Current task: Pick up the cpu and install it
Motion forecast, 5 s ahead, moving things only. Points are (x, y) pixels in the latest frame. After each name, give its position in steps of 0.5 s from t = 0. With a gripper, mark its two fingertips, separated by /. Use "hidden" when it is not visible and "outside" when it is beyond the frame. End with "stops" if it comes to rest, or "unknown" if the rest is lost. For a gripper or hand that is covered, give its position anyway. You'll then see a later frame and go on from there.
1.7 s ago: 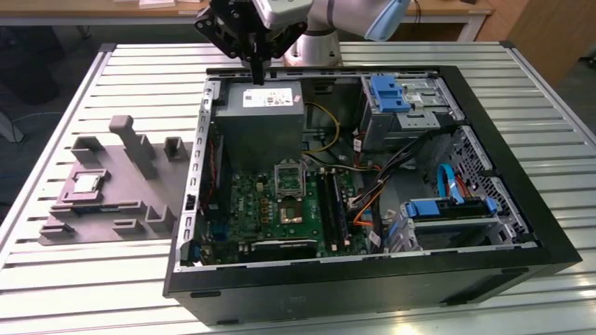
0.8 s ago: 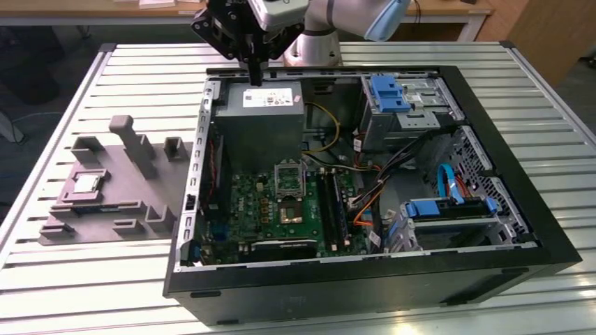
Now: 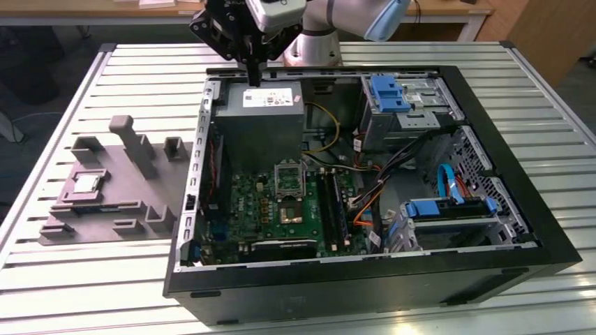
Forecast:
gripper: (257, 87)/(257, 87) (257, 87)/(257, 87) (255, 88)/(255, 88) (254, 89)/(254, 89) (254, 89)/(254, 89) (254, 89)/(254, 89) (252, 89)/(252, 89) (247, 89)/(246, 89) (244, 89)/(243, 89) stops

